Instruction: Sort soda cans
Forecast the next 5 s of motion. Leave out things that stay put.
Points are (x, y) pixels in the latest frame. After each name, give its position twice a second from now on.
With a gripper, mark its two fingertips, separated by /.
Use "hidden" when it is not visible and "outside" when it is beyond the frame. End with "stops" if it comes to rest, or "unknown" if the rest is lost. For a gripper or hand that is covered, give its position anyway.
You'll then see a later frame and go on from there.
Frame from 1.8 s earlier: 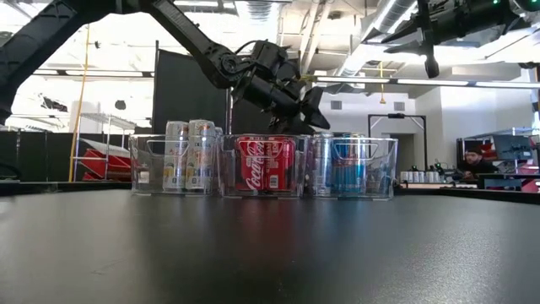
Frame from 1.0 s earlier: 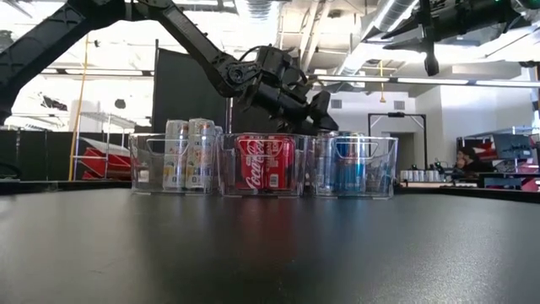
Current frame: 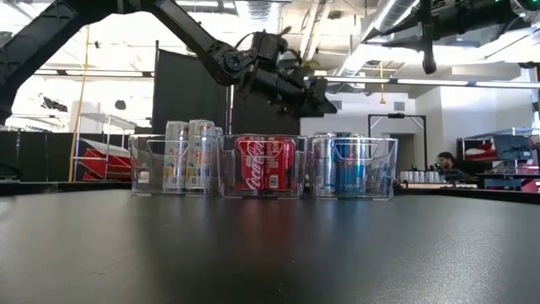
robot's left gripper: (322, 114)/(333, 111) (300, 77)/(312, 69) (294, 40)/(298, 35) outside outside outside (178, 42)/(178, 42) (176, 44)/(176, 44) (169, 67)/(169, 67) (159, 76)/(159, 76) (147, 67)/(147, 67)
robot's right gripper: (380, 34)/(381, 44) (375, 14)/(375, 24) outside outside outside outside outside (415, 0)/(415, 0) (421, 35)/(421, 35) (426, 38)/(426, 38) (423, 49)/(423, 49)

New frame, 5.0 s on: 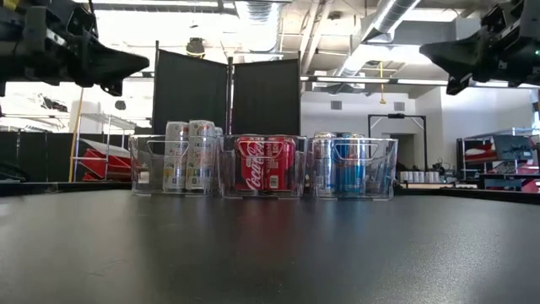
robot's left gripper: (147, 67)/(147, 67) (133, 72)/(133, 72) (122, 69)/(122, 69) (128, 71)/(128, 71) (128, 71)/(128, 71) (123, 69)/(123, 69) stops
robot's right gripper: (423, 49)/(423, 49) (421, 69)/(421, 69) (423, 68)/(423, 68) (434, 65)/(434, 65) (436, 71)/(436, 71) stops

